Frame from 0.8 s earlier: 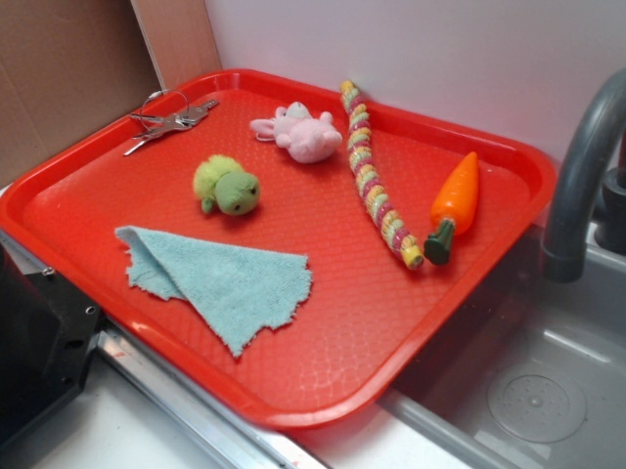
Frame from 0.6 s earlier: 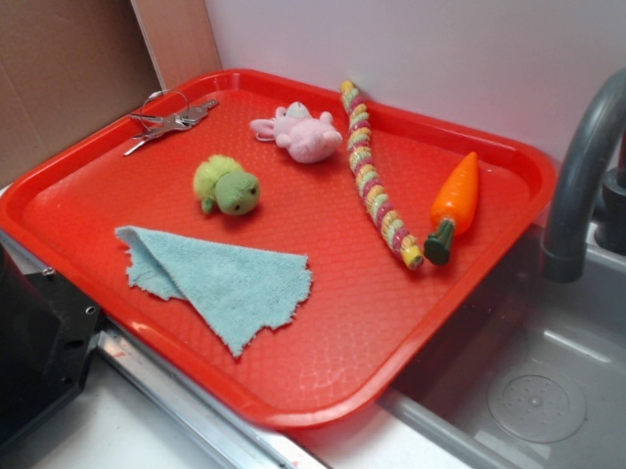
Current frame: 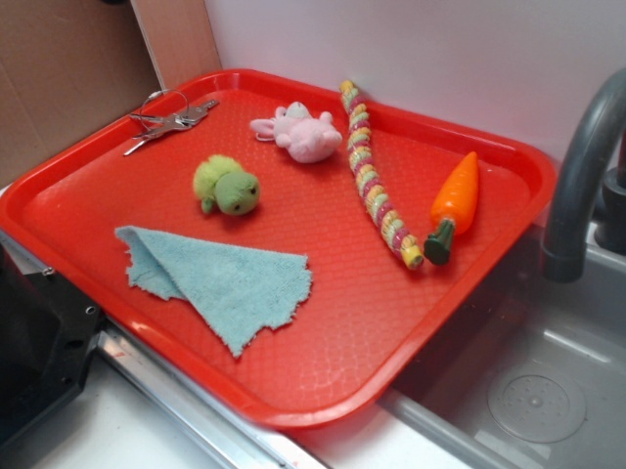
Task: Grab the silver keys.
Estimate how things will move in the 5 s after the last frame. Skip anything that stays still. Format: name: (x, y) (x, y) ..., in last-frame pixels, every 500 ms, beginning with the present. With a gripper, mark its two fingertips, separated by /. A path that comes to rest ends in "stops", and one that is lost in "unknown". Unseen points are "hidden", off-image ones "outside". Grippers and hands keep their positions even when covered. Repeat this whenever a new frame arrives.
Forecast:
silver keys on ring: (172, 120) (172, 120) (172, 120) (172, 120) (172, 120) (172, 120) (172, 120) (172, 120) (170, 123) (161, 128) (163, 81)
robot's right gripper: outside/(123, 2) (168, 29)/(207, 46) (155, 61)/(192, 81) (151, 78)/(188, 98) (135, 80)/(170, 105) (137, 93)/(171, 119) (148, 103)/(182, 128) (165, 115)/(191, 134) (173, 124)/(184, 132) (177, 131)/(186, 138) (156, 83)/(167, 86)

